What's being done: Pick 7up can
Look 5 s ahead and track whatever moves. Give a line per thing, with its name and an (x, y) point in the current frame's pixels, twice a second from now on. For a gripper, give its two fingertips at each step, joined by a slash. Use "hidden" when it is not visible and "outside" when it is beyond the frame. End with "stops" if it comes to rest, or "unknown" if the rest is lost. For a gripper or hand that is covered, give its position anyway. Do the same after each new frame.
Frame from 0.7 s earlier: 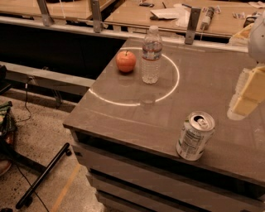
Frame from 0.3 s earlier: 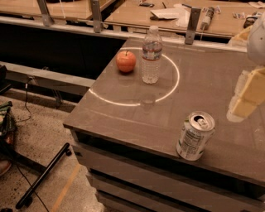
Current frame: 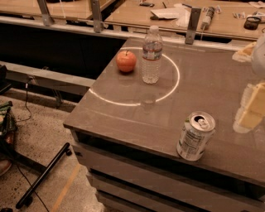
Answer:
silver 7up can: (195, 136) (195, 136) (195, 136) (195, 136) (195, 136) (195, 136) (195, 133) (195, 130) (195, 130) (194, 130) (193, 128)
robot gripper: (233, 58)/(238, 131) (235, 66)/(244, 141) (222, 77)/(239, 157) (201, 90)/(229, 175) (181, 102)/(218, 193) (174, 98)/(210, 182) (175, 99)/(208, 173) (177, 98)/(209, 165) (179, 99)/(207, 158) (181, 106)/(200, 149) (182, 111)/(197, 143)

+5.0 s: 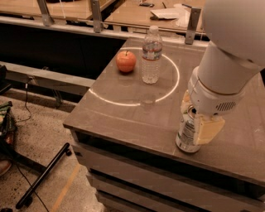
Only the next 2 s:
silver 7up can: (193, 128) (198, 113) (200, 101) (201, 92) (202, 82)
robot gripper: (182, 111)/(197, 143) (188, 97)/(203, 130) (190, 85)/(205, 119) (191, 76)/(207, 110) (192, 66)/(208, 101)

